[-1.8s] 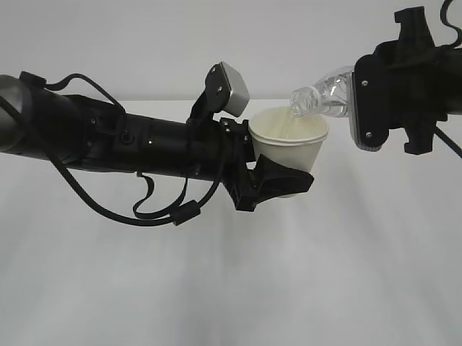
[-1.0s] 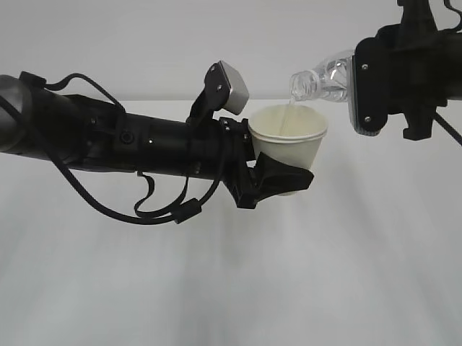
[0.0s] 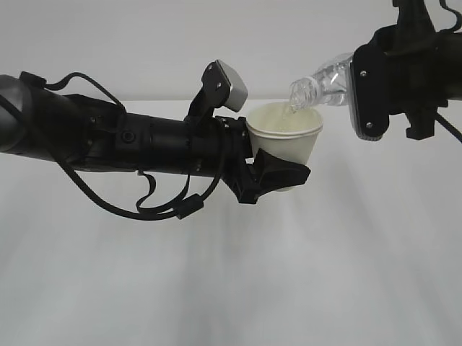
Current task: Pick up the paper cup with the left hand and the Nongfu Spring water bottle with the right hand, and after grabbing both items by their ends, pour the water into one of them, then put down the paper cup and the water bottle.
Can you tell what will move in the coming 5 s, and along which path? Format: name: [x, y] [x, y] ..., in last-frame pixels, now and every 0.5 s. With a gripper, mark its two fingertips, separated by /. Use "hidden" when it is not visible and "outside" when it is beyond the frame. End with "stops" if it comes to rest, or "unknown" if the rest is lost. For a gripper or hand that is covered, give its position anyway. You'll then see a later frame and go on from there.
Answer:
clear water bottle with green label: [371, 76] [371, 76] [371, 76] [372, 74] [373, 72] [373, 70] stops
robot's right gripper: [369, 86]/[364, 55] [370, 86]/[365, 54] [370, 86]/[365, 54] [371, 85]/[365, 54] [374, 83]/[368, 51] [374, 78]/[368, 47] [371, 79]/[365, 47] stops

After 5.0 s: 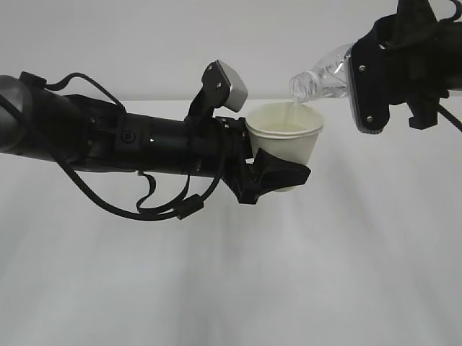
white paper cup: [284, 144] [284, 144] [284, 144] [284, 143] [283, 141] [282, 139] [282, 138] [261, 127] [219, 107] [186, 108] [181, 111]
clear water bottle with green label: [371, 67] [371, 68] [371, 66] [367, 66] [364, 63] [363, 52] [368, 37] stops
robot's left gripper: [294, 152]/[308, 172] [294, 152]/[308, 172] [294, 152]/[308, 172] [294, 150]/[308, 170] [292, 148]/[307, 167] [292, 146]/[307, 165] [292, 145]/[307, 165] [276, 136]/[291, 153] [230, 113]/[245, 125] [195, 102]/[214, 114] [196, 102]/[212, 112]
robot's right gripper: [371, 76]/[365, 44] [372, 76]/[365, 44] [371, 76]/[365, 44] [364, 78]/[361, 47] [360, 79]/[362, 47] [354, 79]/[365, 49] [352, 70]/[372, 44] [351, 68]/[374, 46] [351, 73]/[374, 50] stops

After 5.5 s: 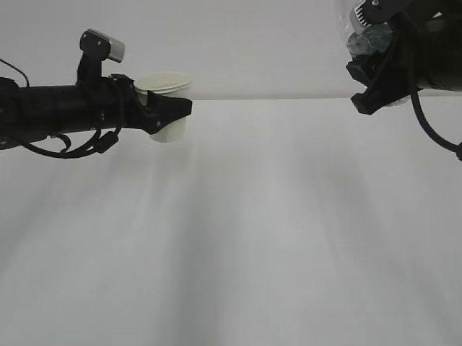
white paper cup: [165, 106] [108, 95] [77, 108] [81, 118] [85, 133] [86, 140] stops
clear water bottle with green label: [370, 36] [370, 35] [370, 36] [371, 42] [370, 49] [367, 50] stops
robot's left gripper: [170, 94]/[187, 103] [115, 84]/[133, 90] [85, 99]/[103, 103] [86, 111]/[104, 115] [88, 126]/[106, 131] [89, 130]/[107, 135] [90, 131]/[110, 137] [86, 133]/[109, 140] [81, 136]/[103, 143] [65, 150]/[86, 156] [45, 143]/[68, 150]
robot's right gripper: [354, 71]/[377, 49] [354, 71]/[377, 49] [354, 71]/[377, 49] [354, 81]/[377, 60] [350, 83]/[373, 62] [348, 83]/[371, 64] stops

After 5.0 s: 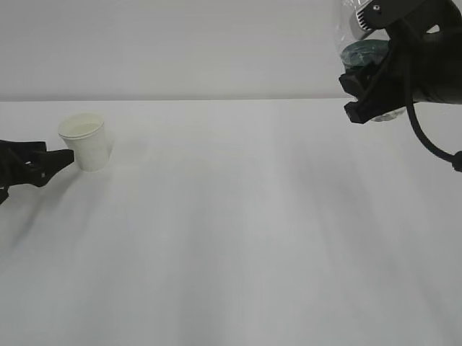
clear water bottle with green label: [366, 52] [368, 52] [373, 52] [373, 49] [373, 46] [378, 46] [395, 56] [396, 74] [396, 91] [391, 111] [386, 129]
robot's left gripper: [46, 145]/[69, 152] [25, 99]/[50, 104] [2, 51]/[27, 55] [1, 44]/[26, 48] [4, 46]/[27, 52] [3, 42]/[26, 47] [3, 42]/[26, 48] [4, 43]/[26, 49] [6, 45]/[27, 51] [7, 46]/[28, 53] [9, 48]/[29, 55]
robot's right gripper: [346, 84]/[368, 65] [345, 83]/[369, 67] [345, 80]/[371, 68] [336, 88]/[358, 71] [317, 103]/[334, 82] [356, 65]/[377, 51] [364, 82]/[385, 72] [362, 98]/[383, 92] [372, 112]/[394, 108] [369, 128]/[391, 125] [365, 146]/[385, 143]

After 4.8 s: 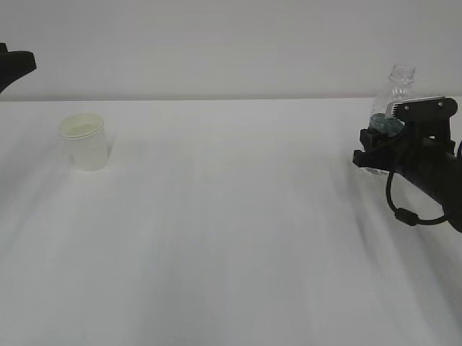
clear water bottle with green label: [388, 122] [385, 132] [383, 136] [381, 140] stops
robot's left gripper: [9, 48]/[29, 55] [9, 48]/[29, 55] [9, 48]/[29, 55] [9, 48]/[29, 55] [9, 48]/[29, 55] [10, 50]/[29, 57] outside outside outside outside outside
robot's right gripper: [367, 138]/[388, 134] [364, 154]/[384, 151] [364, 153]/[384, 150] [355, 149]/[387, 144] [363, 163]/[396, 157] [382, 156]/[419, 150] [410, 122]/[453, 115] [438, 93]/outside [440, 89]/outside [461, 72]/outside outside

